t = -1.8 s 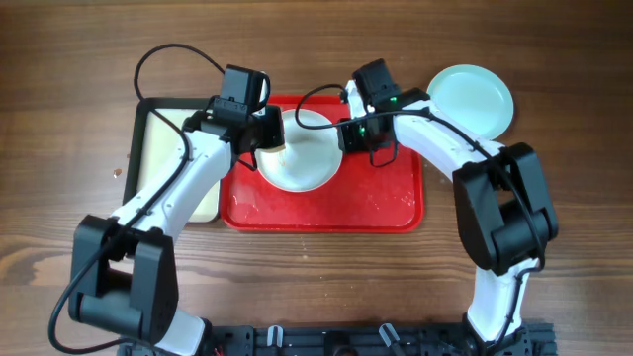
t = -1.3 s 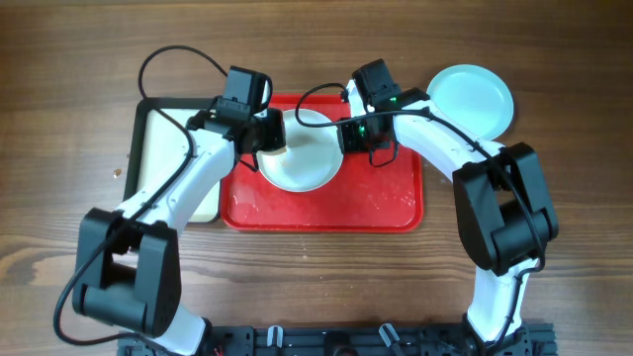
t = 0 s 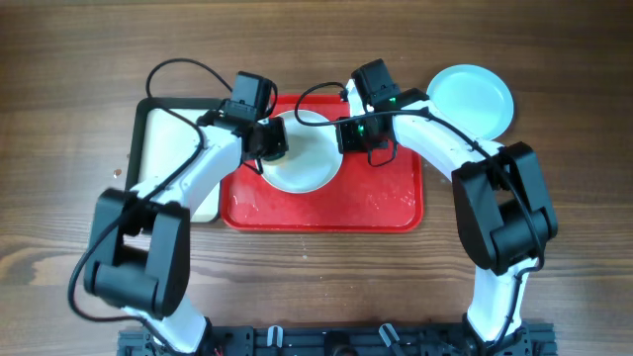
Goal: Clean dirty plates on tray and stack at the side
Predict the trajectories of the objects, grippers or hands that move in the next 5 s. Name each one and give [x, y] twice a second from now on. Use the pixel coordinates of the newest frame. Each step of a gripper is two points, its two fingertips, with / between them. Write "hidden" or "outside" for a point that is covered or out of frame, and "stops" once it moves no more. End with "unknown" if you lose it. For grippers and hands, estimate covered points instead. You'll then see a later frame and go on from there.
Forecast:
green and yellow sponge: [276, 144] [277, 151] [283, 148] [283, 152] [280, 157] [277, 161] stops
robot's left gripper: [275, 142]/[275, 142] [280, 152]/[280, 152] [288, 148]/[288, 148] [286, 146]/[286, 146] [276, 151]/[276, 151] [271, 161]/[280, 159] [271, 157]/[278, 156] stops

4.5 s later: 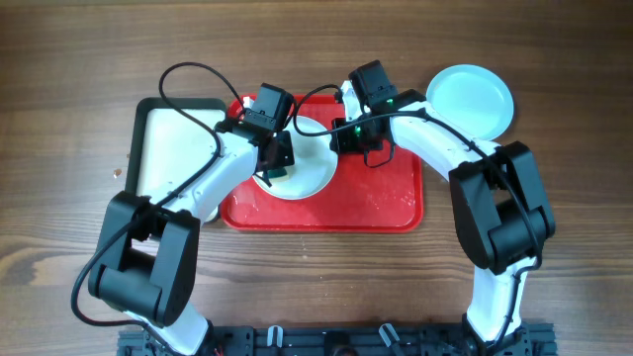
green and yellow sponge: [274, 162] [274, 162] [273, 164] [273, 164] [273, 164] [273, 165] [273, 165] [279, 164] [280, 156] [271, 146] [272, 150]
robot's left gripper: [270, 156]/[274, 155] [270, 157]/[274, 156] [269, 157]/[274, 156] [268, 157]/[275, 156] [271, 157]/[273, 157] [269, 160]/[273, 159] [267, 162]/[267, 162] [276, 165]/[276, 165] [294, 159]/[294, 159] [266, 147]/[266, 147] [290, 157]/[290, 157]

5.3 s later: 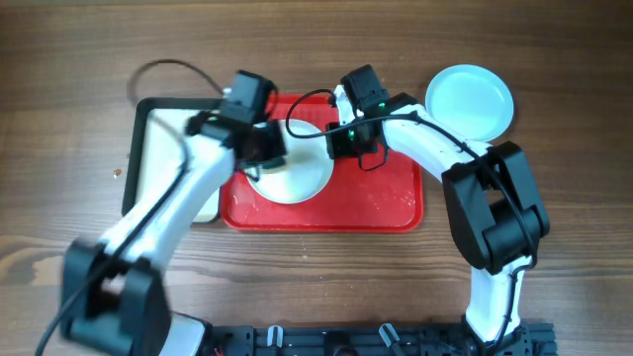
white plate: [289, 161] [289, 161] [290, 145] [226, 124] [174, 108] [169, 109] [164, 111] [169, 110] [215, 96] [369, 62] [473, 85]
green and yellow sponge: [272, 152] [157, 168] [159, 168] [162, 179] [164, 187] [166, 187] [167, 187] [167, 187] [167, 184] [166, 146] [189, 143]
robot's left gripper: [272, 148]/[272, 148] [153, 162]/[153, 162] [157, 161]/[157, 161] [157, 167]/[157, 166] [164, 180]/[164, 180] [164, 179]/[164, 179] [164, 179]/[164, 179] [164, 179]/[164, 179] [163, 176]/[163, 176] [165, 147]/[165, 147] [188, 144]/[188, 144]
robot's right gripper: [329, 150]/[330, 150] [328, 152]/[332, 151] [330, 133]/[330, 133] [281, 93]/[281, 93] [210, 76]/[210, 76] [186, 63]/[187, 63] [167, 77]/[167, 77] [172, 79]/[172, 79] [259, 75]/[259, 75] [413, 67]/[413, 67] [518, 96]/[519, 96]

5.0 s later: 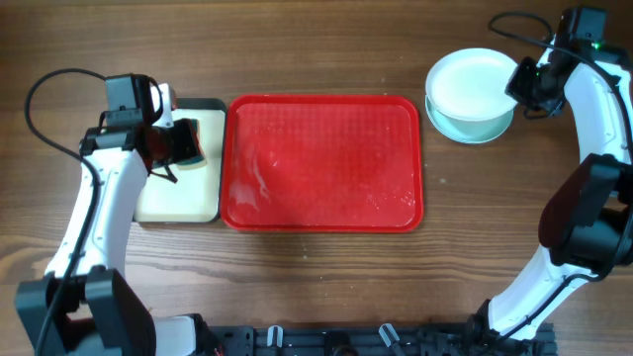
white plate: [473, 85] [470, 96] [469, 100] stops
green and yellow sponge: [189, 143] [191, 146] [195, 154] [199, 158] stops
robot's left gripper: [188, 144]/[188, 144] [194, 148]/[194, 148] [192, 149]/[196, 148] [169, 135]/[212, 121] stops
robot's right gripper: [518, 96]/[519, 96] [517, 108]/[517, 108] [486, 94]/[512, 109] [435, 88]/[471, 104] [428, 88]/[465, 103] [428, 88]/[465, 103] [428, 88]/[465, 102] [470, 39]/[520, 47] [492, 76]/[559, 78] [495, 144]/[560, 144] [488, 171]/[549, 164]

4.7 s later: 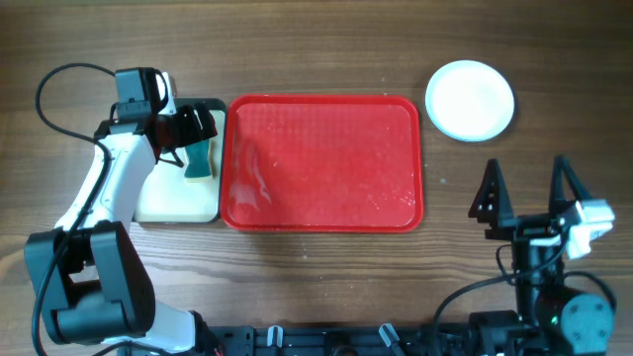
robot's left gripper: [170, 135]/[212, 120] [170, 135]/[212, 120] [170, 136]/[212, 120] [170, 136]/[212, 120] [170, 135]/[212, 120] [145, 115]/[192, 99] [85, 133]/[151, 116] [98, 239]/[166, 226] [131, 251]/[193, 249] [117, 184]/[184, 189] [143, 170]/[204, 179]
robot's right gripper: [494, 158]/[558, 155] [471, 171]/[527, 167] [454, 180]/[505, 179] stops

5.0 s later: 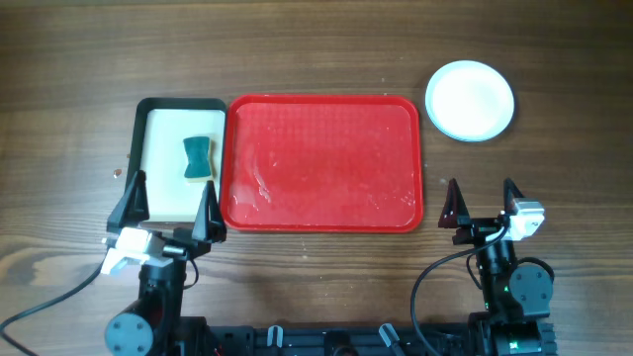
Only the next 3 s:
robot's left gripper: [143, 170]/[204, 179] [163, 174]/[217, 179] [179, 188]/[227, 189] [174, 188]/[222, 188] stops

